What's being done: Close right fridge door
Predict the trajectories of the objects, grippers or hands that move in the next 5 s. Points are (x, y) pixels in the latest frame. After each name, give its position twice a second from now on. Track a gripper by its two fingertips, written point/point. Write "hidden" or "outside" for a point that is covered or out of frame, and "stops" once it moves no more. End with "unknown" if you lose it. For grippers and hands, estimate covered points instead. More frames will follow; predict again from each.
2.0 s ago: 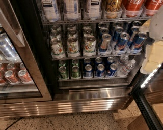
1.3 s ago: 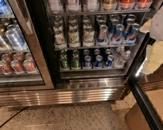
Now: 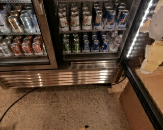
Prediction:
steel-framed glass fridge door: (146, 60) (145, 56) (144, 52) (144, 52) (144, 52) (144, 52) (144, 52) (144, 52) (130, 44) (116, 37) (116, 37)

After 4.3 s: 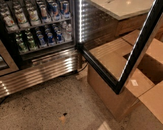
robot gripper: outside outside outside outside outside outside outside outside outside (156, 55)/(156, 57) (155, 50)/(155, 52)

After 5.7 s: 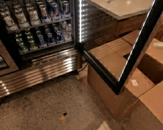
steel-framed glass fridge door: (116, 37) (115, 37) (115, 37) (115, 37) (116, 37) (116, 37) (116, 37) (116, 37) (115, 37) (114, 37) (111, 39)
robot gripper: (154, 44)/(154, 46) (155, 39)/(155, 41) (156, 35)/(156, 37) (155, 35)/(155, 37) (155, 35)/(155, 37) (156, 34)/(156, 36) (157, 42)/(157, 44) (155, 47)/(156, 50) (153, 43)/(152, 46) (150, 38)/(150, 41) (146, 36)/(146, 38)

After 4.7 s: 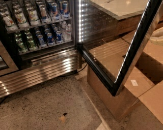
steel-framed glass fridge door: (114, 38) (111, 39) (111, 39) (108, 40) (98, 42) (92, 44) (85, 45) (71, 45) (68, 42) (69, 38) (72, 40)
robot gripper: (150, 38)/(150, 40) (145, 37)/(145, 39) (141, 40)/(141, 42) (134, 40)/(134, 43) (115, 41)/(115, 44) (108, 43)/(108, 45) (89, 50)/(89, 52) (81, 50)/(81, 52) (74, 51)/(74, 54) (74, 51)/(74, 54) (71, 52)/(71, 54)

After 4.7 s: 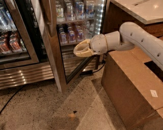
steel-framed glass fridge door: (70, 39) (74, 40) (93, 36) (95, 37) (99, 37) (103, 36) (108, 36) (112, 37) (116, 39) (106, 41) (108, 42)
robot gripper: (74, 51)/(74, 53) (70, 52)/(70, 55) (68, 53)/(69, 55) (71, 52)/(71, 54) (73, 51)/(73, 53) (74, 49)/(75, 51) (76, 47)/(77, 49) stops

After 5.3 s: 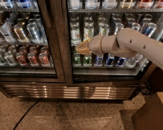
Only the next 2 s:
steel-framed glass fridge door: (112, 42) (111, 42) (112, 39) stops

